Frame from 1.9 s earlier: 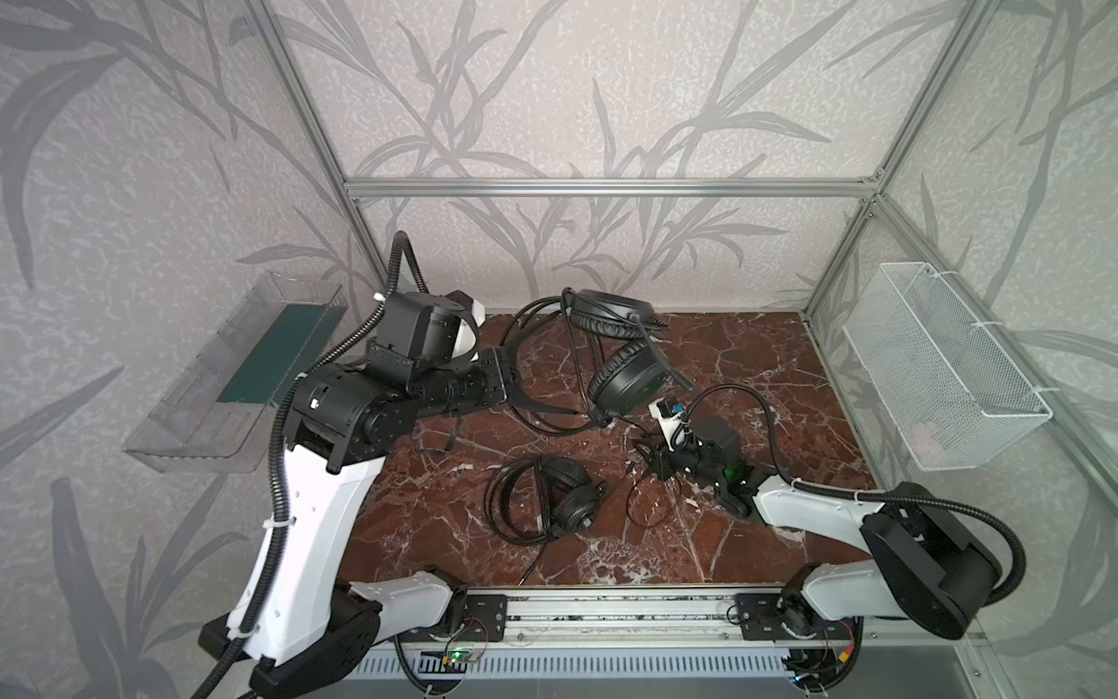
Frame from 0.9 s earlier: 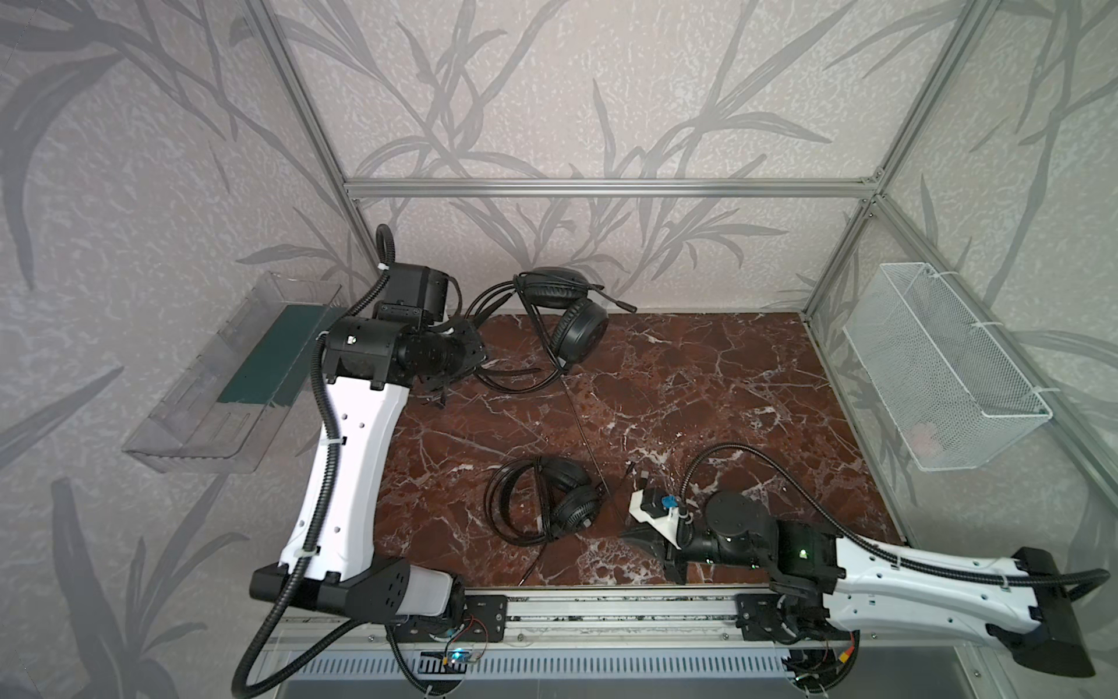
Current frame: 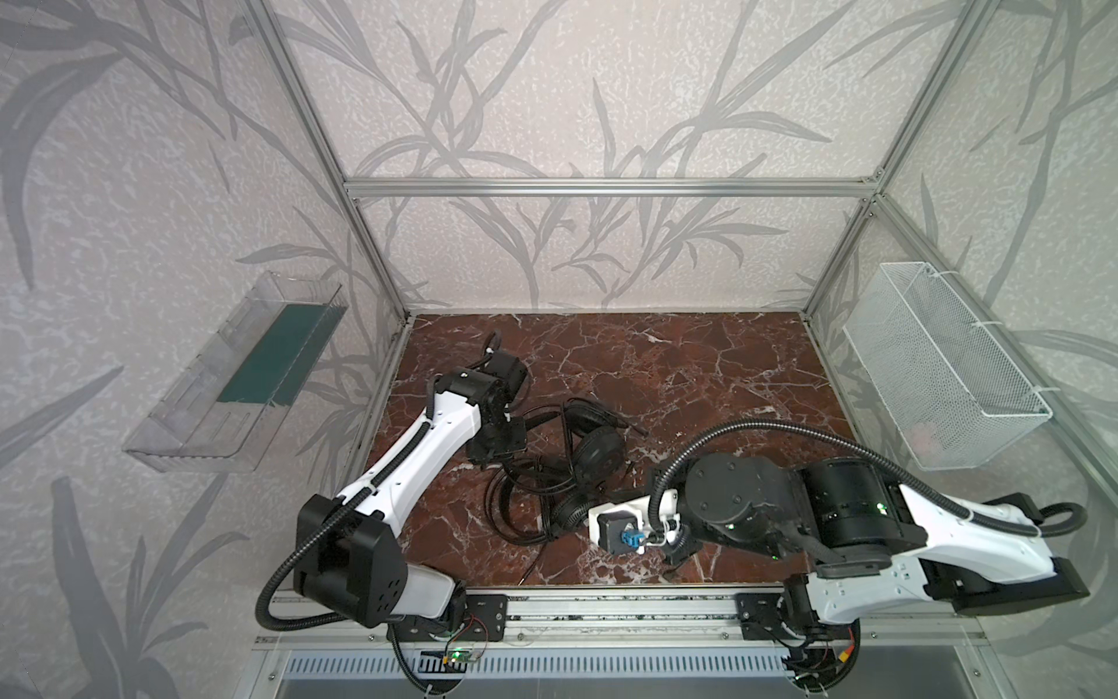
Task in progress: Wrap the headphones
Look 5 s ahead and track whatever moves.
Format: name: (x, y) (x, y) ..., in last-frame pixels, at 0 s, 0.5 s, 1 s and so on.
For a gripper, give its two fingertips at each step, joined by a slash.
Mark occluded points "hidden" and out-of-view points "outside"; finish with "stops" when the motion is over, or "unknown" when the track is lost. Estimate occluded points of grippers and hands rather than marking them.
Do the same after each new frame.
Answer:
black headphones with cable: (575, 447) (582, 459) (585, 466) (587, 472) (590, 475) (596, 456) (597, 441) (606, 420) (607, 401) (608, 387) (607, 378)
left gripper: (522, 435)/(521, 447) (529, 453)/(526, 465) (531, 459)/(528, 470) (532, 463)/(528, 474) (527, 467)/(524, 477) (525, 457)/(524, 467) (521, 447)/(521, 457) (526, 419)/(526, 430) (521, 397)/(521, 408) (520, 385)/(520, 395) (520, 378)/(520, 389)
right gripper: (610, 535)/(611, 528) (584, 492)/(586, 485) (578, 422)/(581, 416) (579, 356)/(582, 351) (609, 350)/(614, 346) (605, 363)/(611, 360) (606, 367)/(611, 363) (635, 379)/(640, 374) (654, 423)/(658, 417) (626, 447)/(630, 440) (615, 438)/(620, 433)

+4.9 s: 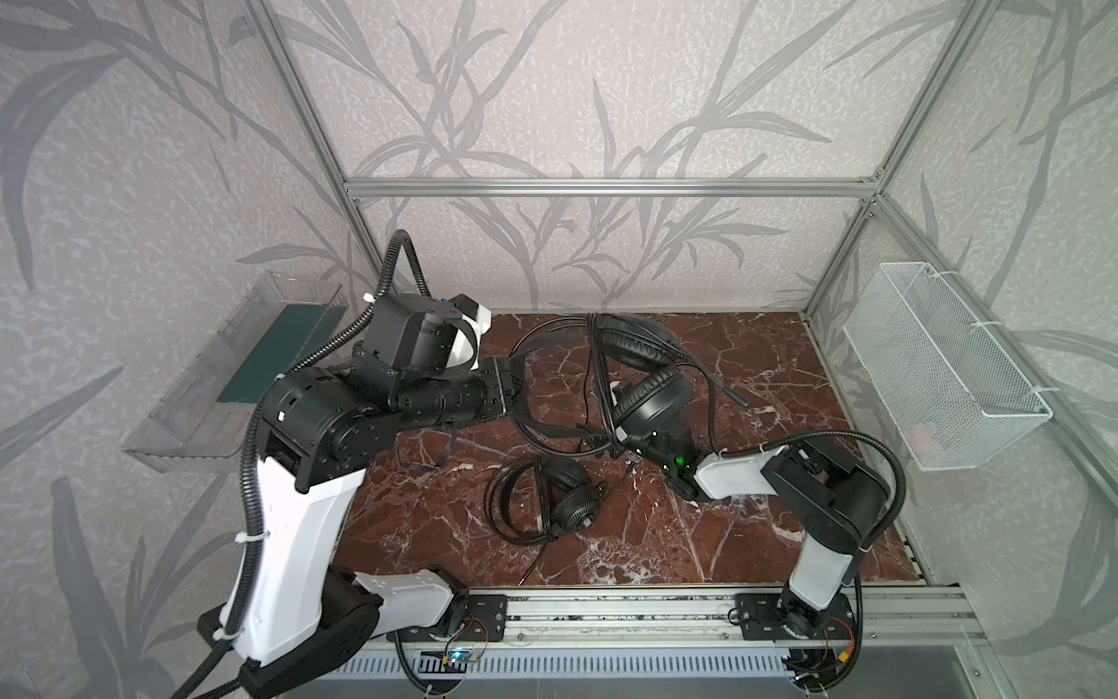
black headphones with cable: (608, 379) (599, 368) (582, 358) (567, 373) (579, 409) (584, 406) (592, 422) (597, 431) (600, 435) (605, 441) (608, 461)
left gripper: (521, 379)/(521, 390) (517, 370)/(517, 381) (509, 360)/(508, 370) (504, 362)/(499, 373) (517, 397)/(512, 408) (516, 402)/(514, 413) (525, 411)/(522, 421) (532, 416)/(529, 427) (538, 419)/(534, 429) (547, 422)/(543, 432) (550, 436)/(546, 446)
right gripper: (617, 437)/(622, 432) (604, 449)/(609, 444) (603, 483)/(609, 477) (615, 528)/(620, 523) (594, 531)/(595, 524) (591, 529)/(593, 522) (598, 519)/(600, 512) (594, 504)/(595, 497) (590, 496)/(591, 489) (596, 483)/(598, 476) (605, 477)/(607, 470)

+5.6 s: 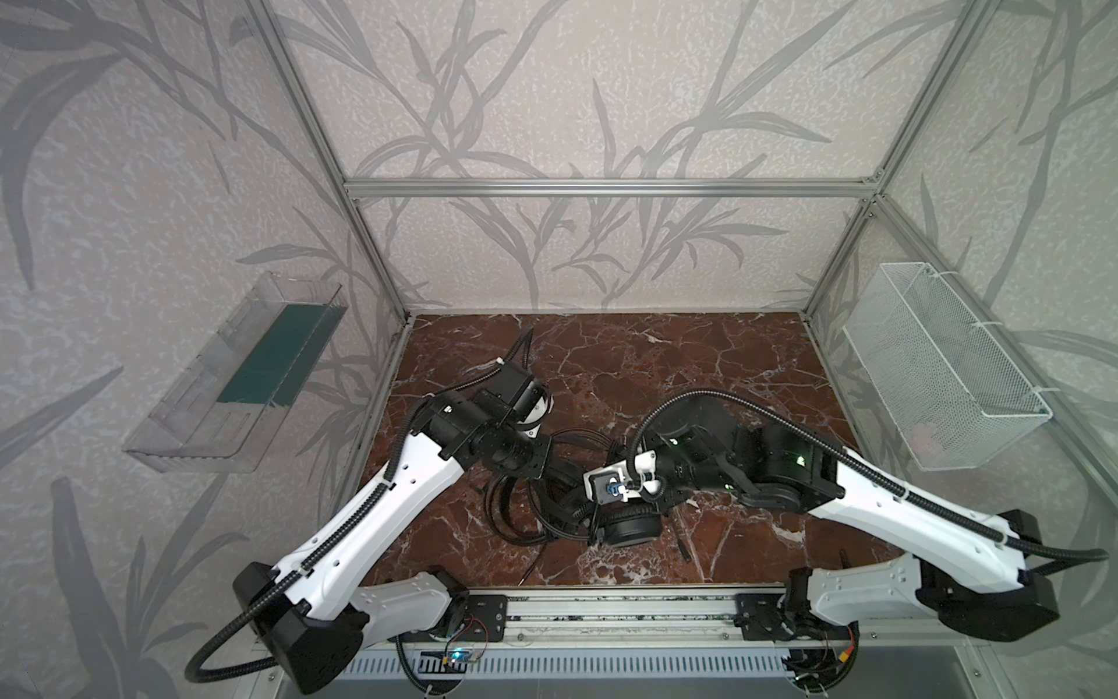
black headphones with cable: (610, 491) (620, 488) (623, 500) (622, 510) (618, 510) (618, 500) (607, 459) (595, 418) (583, 377) (571, 378) (570, 394)
left gripper: (548, 460)/(543, 470) (550, 461)/(545, 472) (552, 467)/(546, 477) (548, 474)/(543, 484) (542, 475)/(536, 486) (540, 465)/(535, 475) (536, 431)/(532, 442) (533, 397)/(529, 408) (529, 363)/(526, 374) (522, 368)/(519, 378) (522, 383)/(519, 394)
right gripper: (617, 481)/(618, 474) (611, 466)/(613, 459) (612, 464)/(614, 457) (620, 454)/(622, 447) (622, 453)/(624, 446) (622, 442)/(625, 435) (657, 437)/(662, 421) (692, 432)/(699, 407) (727, 426)/(735, 393) (723, 444)/(728, 410) (720, 450)/(725, 415)

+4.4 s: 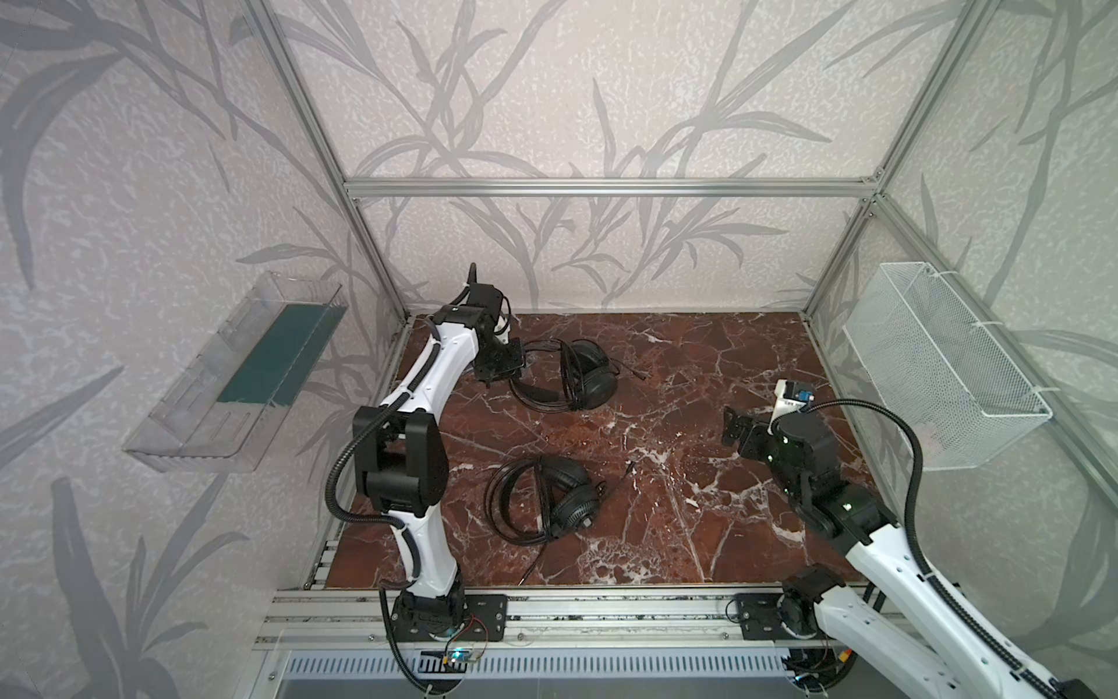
black headphones with cable: (571, 374) (570, 389) (566, 396) (561, 395) stops
left gripper: (522, 363)/(519, 374) (522, 379)/(519, 389) (519, 387)/(515, 398) (515, 383)/(508, 401) (515, 373)/(501, 404) (522, 360)/(491, 387) (488, 354)/(489, 385) (473, 394)/(484, 423) (477, 411)/(444, 436) (482, 409)/(428, 431) (484, 405)/(428, 429)

